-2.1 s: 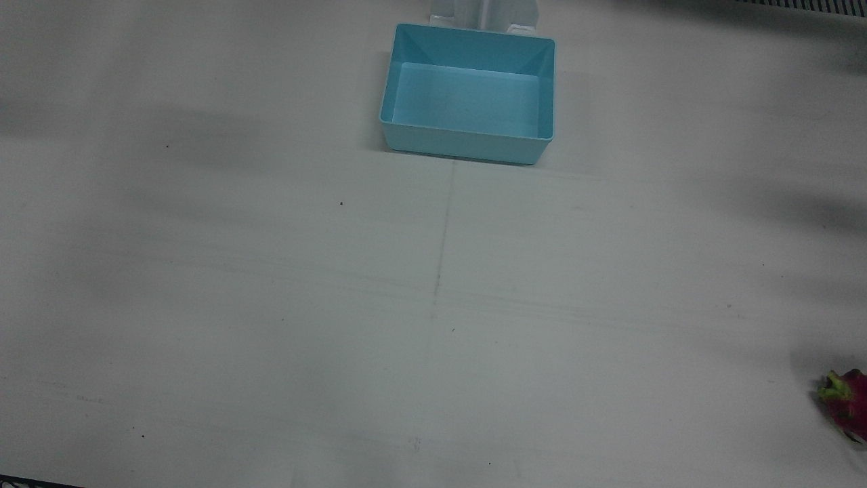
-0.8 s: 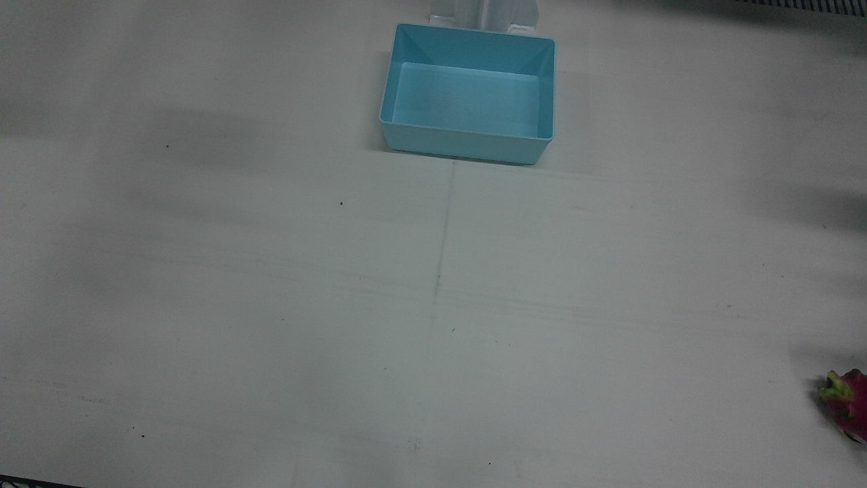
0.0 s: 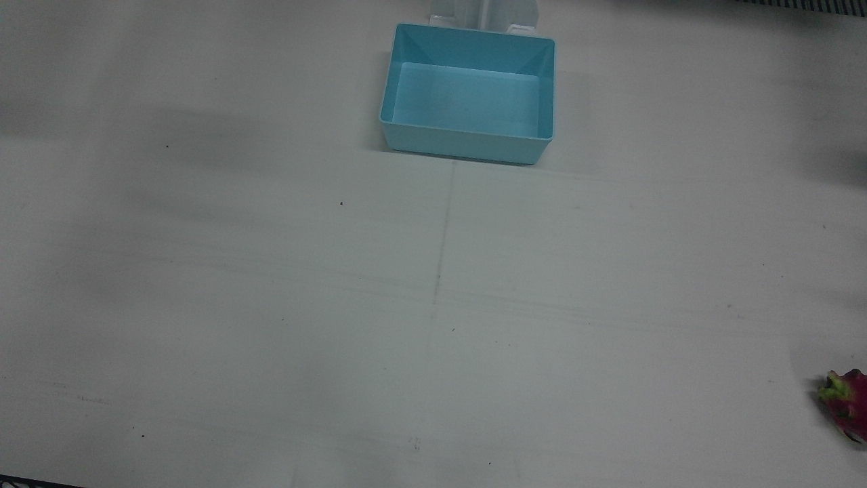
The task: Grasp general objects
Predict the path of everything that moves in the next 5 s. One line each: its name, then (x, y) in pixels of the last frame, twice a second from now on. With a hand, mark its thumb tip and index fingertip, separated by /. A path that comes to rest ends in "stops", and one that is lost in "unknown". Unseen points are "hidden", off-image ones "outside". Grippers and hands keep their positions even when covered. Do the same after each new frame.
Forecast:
white robot hand: outside outside outside outside (842, 295)/(866, 384) (823, 313)/(866, 404) (808, 331)/(866, 422) (809, 347)/(866, 434) (814, 360)/(866, 440) (824, 370)/(866, 438) (834, 379)/(866, 437)

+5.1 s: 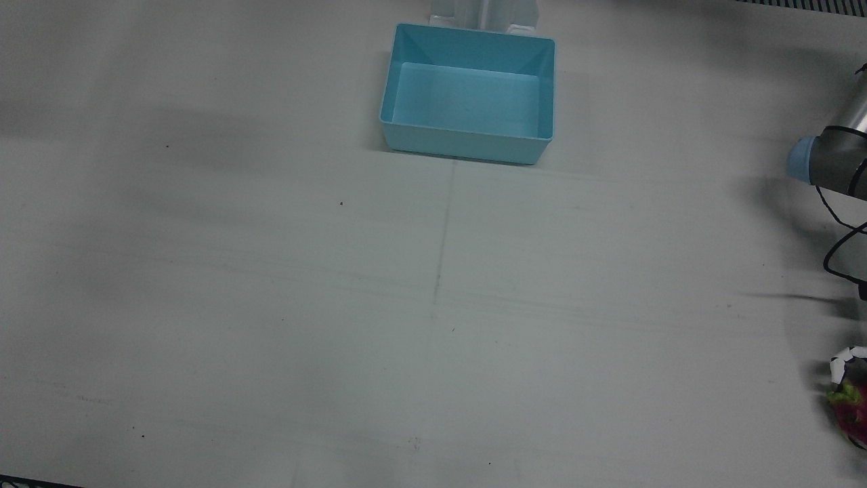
pink dragon fruit: (859, 412) (859, 411) (860, 409) (860, 408) (860, 408) (860, 408) (859, 408) (856, 407) (852, 405) (848, 401) (840, 388)
white robot hand: (836, 381)/(866, 436) (828, 379)/(866, 439) (820, 378)/(866, 441) (814, 373)/(866, 443) (810, 363)/(866, 444) (807, 353)/(866, 446) (799, 347)/(866, 448) (791, 351)/(860, 444) (789, 363)/(843, 432) (791, 372)/(827, 420) (803, 372)/(814, 404)

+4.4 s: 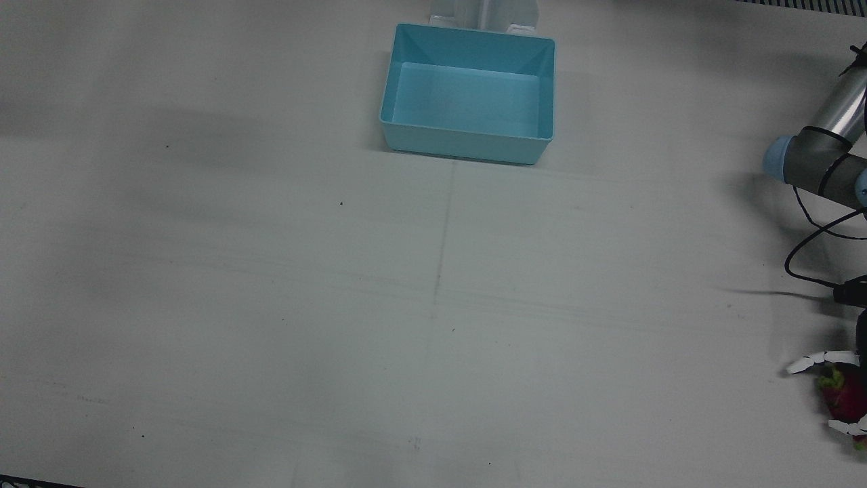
pink dragon fruit: (849, 404) (842, 391) (834, 378) (829, 358) (830, 329) (830, 299) (794, 248) (733, 183) (676, 125) (619, 69) (569, 23)
white robot hand: (788, 371)/(829, 423) (801, 372)/(817, 407) (813, 372)/(804, 391) (828, 355)/(803, 363) (844, 311)/(818, 318) (860, 267)/(834, 273) (827, 212)/(799, 215) (761, 149)/(732, 148) (701, 95)/(672, 93) (643, 42)/(614, 41) (591, 0)/(562, 0)

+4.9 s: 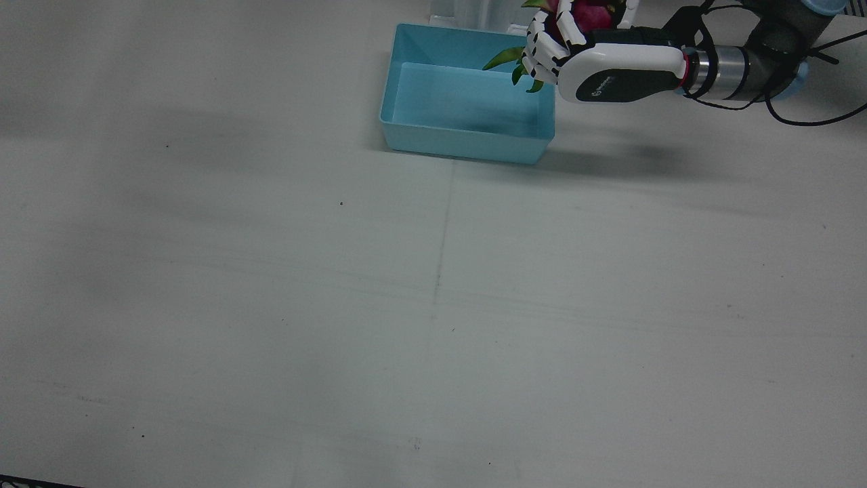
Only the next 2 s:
pink dragon fruit: (574, 24) (548, 18) (522, 11) (501, 30) (490, 76)
white robot hand: (596, 0)/(568, 0) (569, 0)/(540, 0) (542, 0)/(512, 0) (512, 0)/(474, 1) (485, 0)/(431, 3)

